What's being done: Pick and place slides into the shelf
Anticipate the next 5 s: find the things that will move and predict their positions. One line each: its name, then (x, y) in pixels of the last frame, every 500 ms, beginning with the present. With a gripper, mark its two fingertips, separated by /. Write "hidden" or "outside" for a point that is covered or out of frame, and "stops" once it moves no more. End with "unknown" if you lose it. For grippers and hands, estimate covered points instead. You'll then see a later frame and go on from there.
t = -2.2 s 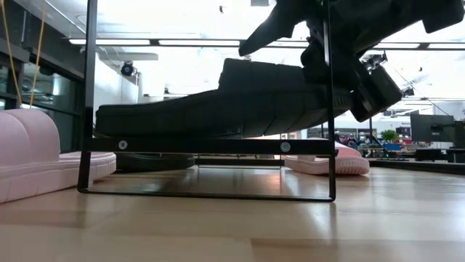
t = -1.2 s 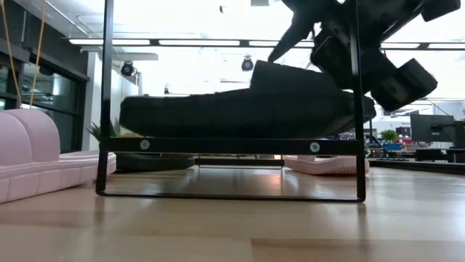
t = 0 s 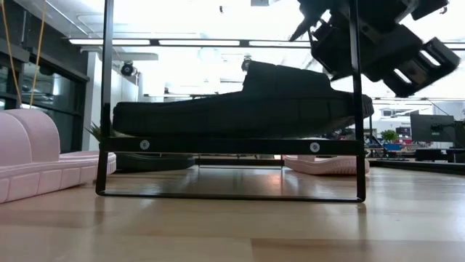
robot's left gripper: outside outside outside outside outside (123, 1)/outside (137, 63)/(150, 49) (118, 98)/(129, 84) (132, 107)/(142, 94) (140, 110)/(150, 97) (147, 123)/(158, 111)
robot's right gripper: (295, 41)/(331, 77) (304, 57)/(339, 90) (308, 41)/(329, 66) (294, 44)/(309, 65) (289, 56)/(302, 74) (283, 49)/(293, 67) (277, 32)/(284, 52) (275, 22)/(281, 44) stops

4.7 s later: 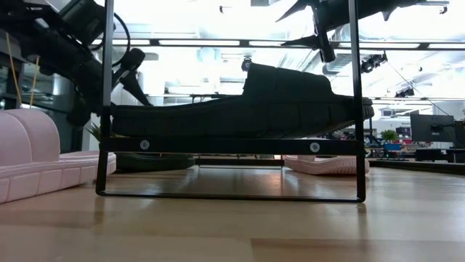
black slide sandal: (152, 156) (152, 156) (152, 156) (152, 156) (152, 155) (154, 154) (156, 149) (156, 147) (160, 132) (167, 93) (163, 51)
robot's left gripper: (140, 114)/(151, 101) (154, 129)/(164, 116) (160, 135)/(170, 122) (158, 140)/(166, 129) (157, 140)/(166, 129) (161, 135)/(162, 133) (174, 121)/(174, 121) (173, 120)/(173, 120) (180, 101)/(180, 101) (174, 62)/(174, 62) (173, 10)/(173, 10)
robot's right gripper: (275, 24)/(281, 45) (275, 24)/(281, 45) (275, 23)/(281, 44) (275, 23)/(281, 44) (275, 23)/(281, 44) (275, 25)/(281, 45) (275, 24)/(281, 45) (274, 20)/(280, 41) (274, 19)/(280, 41) (274, 15)/(278, 38) outside/(275, 22)

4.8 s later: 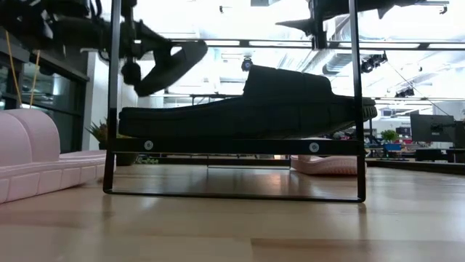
black slide sandal: (171, 67) (149, 26) (129, 1) (130, 1) (153, 2) (168, 3) (172, 4) stops
robot's left gripper: (171, 36)/(171, 36) outside outside outside outside outside outside outside outside outside outside
robot's right gripper: outside/(275, 23) outside/(275, 22) outside/(273, 3) outside outside outside outside outside outside stops

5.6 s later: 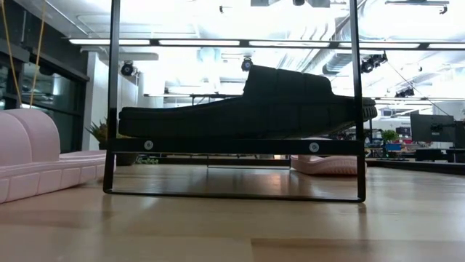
black slide sandal: hidden hidden (228, 1) (263, 3) (266, 1) (266, 11) (264, 36) (256, 60) (251, 70) (257, 65) (275, 49)
robot's right gripper: outside outside outside outside/(308, 3) (302, 3)/(302, 8) (310, 15)/(311, 20) (313, 30)/(315, 35) (306, 51)/(308, 56) (301, 60)/(304, 65) (308, 54)/(310, 59) (322, 33)/(324, 38)

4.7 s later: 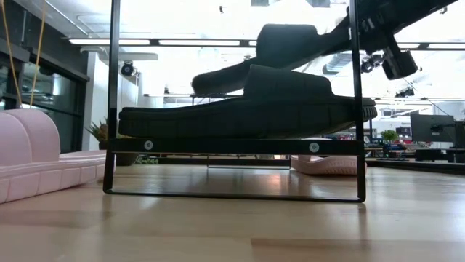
black slide sandal: (272, 60) (278, 41) (290, 29) (297, 23) (285, 49) (282, 76) (270, 88) (267, 92) (265, 94) (264, 97) (260, 97)
robot's right gripper: (318, 47)/(321, 52) (326, 35)/(328, 40) (332, 51)/(335, 56) (335, 35)/(335, 40) (330, 57)/(331, 63) (325, 82)/(326, 87) (312, 87)/(313, 92) (309, 89)/(310, 95) (310, 94)/(312, 99) (312, 97)/(314, 103) (307, 89)/(309, 95)

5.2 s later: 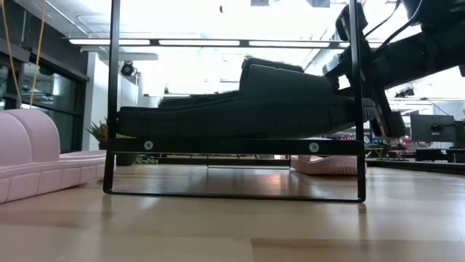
black slide sandal: (257, 97) (259, 109) (260, 114) (261, 116) stops
robot's right gripper: (305, 92)/(307, 98) (309, 102)/(313, 111) (307, 97)/(319, 124) (311, 106)/(330, 139) (318, 115)/(340, 148) (322, 118)/(345, 151) (348, 101)/(372, 131) (338, 74)/(352, 100) (336, 76)/(350, 102) (331, 72)/(344, 98) (326, 79)/(339, 104)

